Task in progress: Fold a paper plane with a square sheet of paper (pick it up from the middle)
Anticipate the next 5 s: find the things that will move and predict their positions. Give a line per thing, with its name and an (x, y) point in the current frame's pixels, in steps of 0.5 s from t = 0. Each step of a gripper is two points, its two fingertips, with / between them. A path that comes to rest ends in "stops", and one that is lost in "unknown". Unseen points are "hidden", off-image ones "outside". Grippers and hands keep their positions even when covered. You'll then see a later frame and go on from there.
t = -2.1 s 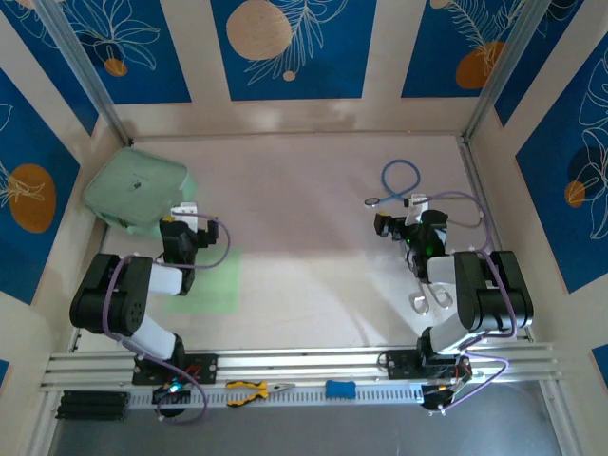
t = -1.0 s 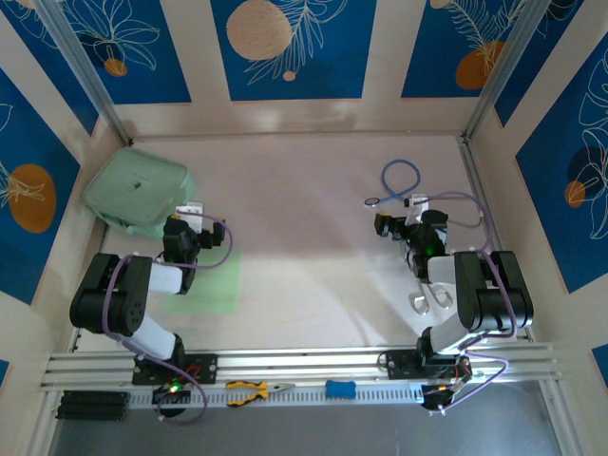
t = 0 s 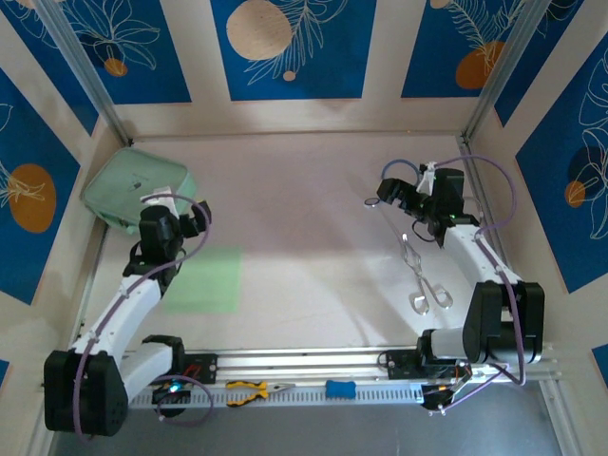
light green paper sheet: (203, 281) (203, 281) (204, 279) (237, 277) (255, 278) (267, 278) (267, 278) (287, 275) stops
robot's left gripper: (166, 213)/(199, 204) (192, 263)/(219, 247) (200, 276)/(225, 259) (231, 273)/(256, 260) (257, 269)/(286, 261) (255, 264)/(284, 272) (260, 271)/(285, 278) (280, 273)/(305, 269) (266, 264)/(295, 266) (274, 265)/(303, 267) (269, 272)/(299, 275)
robot's right gripper: (382, 188)/(407, 199) (337, 228)/(359, 240) (333, 233)/(354, 246) (345, 241)/(367, 258) (341, 241)/(363, 258) (332, 244)/(354, 258) (332, 244)/(354, 258) (336, 242)/(358, 258) (344, 232)/(362, 250) (335, 241)/(354, 258) (336, 243)/(356, 259)

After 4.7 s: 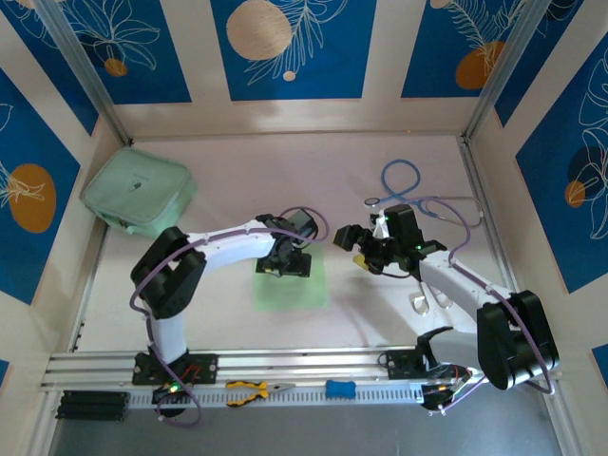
light green paper sheet: (290, 276) (290, 276) (290, 276) (290, 276) (290, 276) (290, 276) (292, 276) (296, 276) (303, 276) (319, 270) (330, 265)
robot's left gripper: (271, 269)/(300, 272) (269, 273)/(299, 277) (270, 272)/(300, 273) (272, 273)/(303, 272) (273, 275)/(303, 274) (274, 275)/(303, 274) (275, 275)/(303, 274) (284, 273)/(302, 274) (293, 271)/(305, 272) (314, 263)/(325, 260) (321, 264)/(329, 258)
robot's right gripper: (335, 242)/(355, 258) (336, 243)/(356, 259) (336, 244)/(357, 261) (336, 244)/(357, 261) (336, 244)/(357, 261) (336, 244)/(357, 261) (336, 244)/(357, 261) (347, 238)/(369, 254) (358, 238)/(381, 257) (367, 237)/(384, 257) (359, 236)/(373, 254)

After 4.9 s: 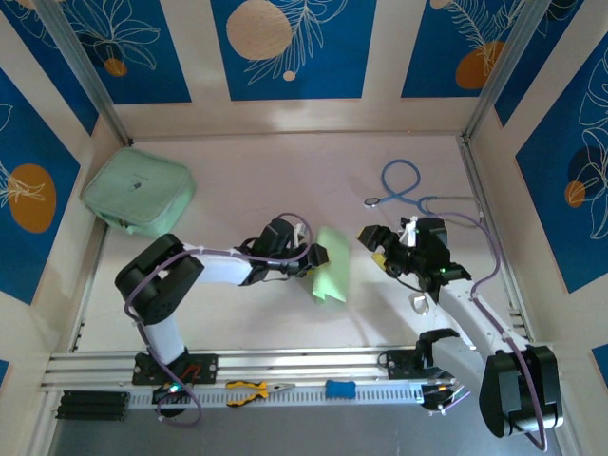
light green paper sheet: (331, 265) (328, 266) (325, 268) (317, 264) (313, 264) (306, 264) stops
robot's left gripper: (321, 264)/(329, 259) (323, 262)/(330, 256) (319, 265)/(326, 260) (305, 263)/(315, 258) (294, 262)/(309, 258) (289, 261)/(302, 259) stops
robot's right gripper: (359, 236)/(374, 255) (357, 234)/(370, 252) (353, 236)/(366, 252) (345, 242)/(358, 256) (338, 248)/(351, 261) (334, 249)/(347, 262) stops

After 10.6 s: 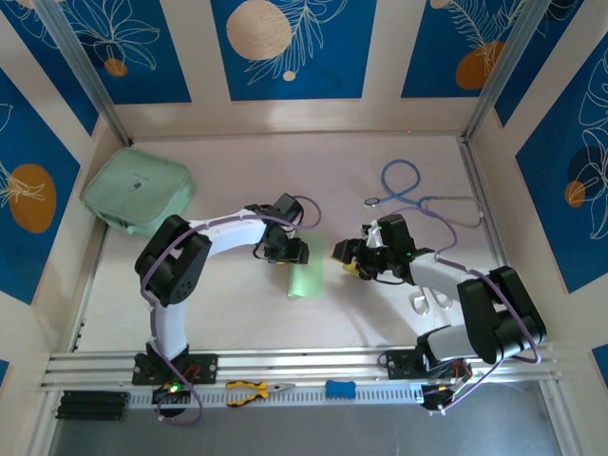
robot's right gripper: (333, 255)/(345, 266) (333, 255)/(345, 265) (333, 255)/(345, 265) (333, 255)/(345, 265) (333, 255)/(345, 265) (332, 256)/(344, 266) (331, 257)/(343, 267) (331, 257)/(342, 267) (326, 263)/(328, 264) (313, 261)/(313, 262) (313, 264)/(313, 264)

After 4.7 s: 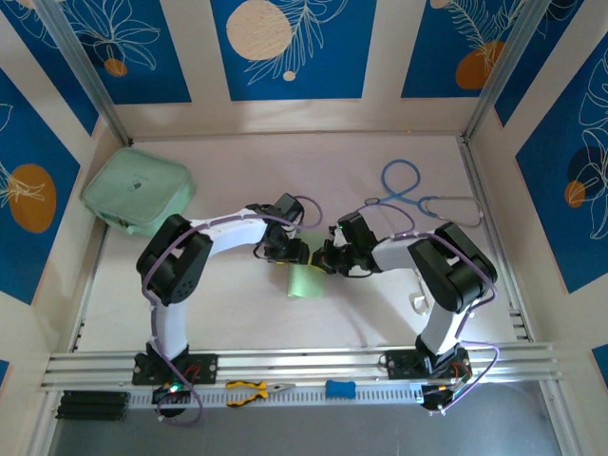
robot's left gripper: (285, 263)/(302, 264) (287, 261)/(305, 261) (302, 247)/(305, 246) (314, 254)/(314, 254) (304, 264)/(305, 264) (303, 263)/(304, 263) (307, 259)/(308, 259) (311, 261)/(311, 261) (311, 265)/(311, 265) (307, 273)/(307, 273) (308, 272)/(309, 271)

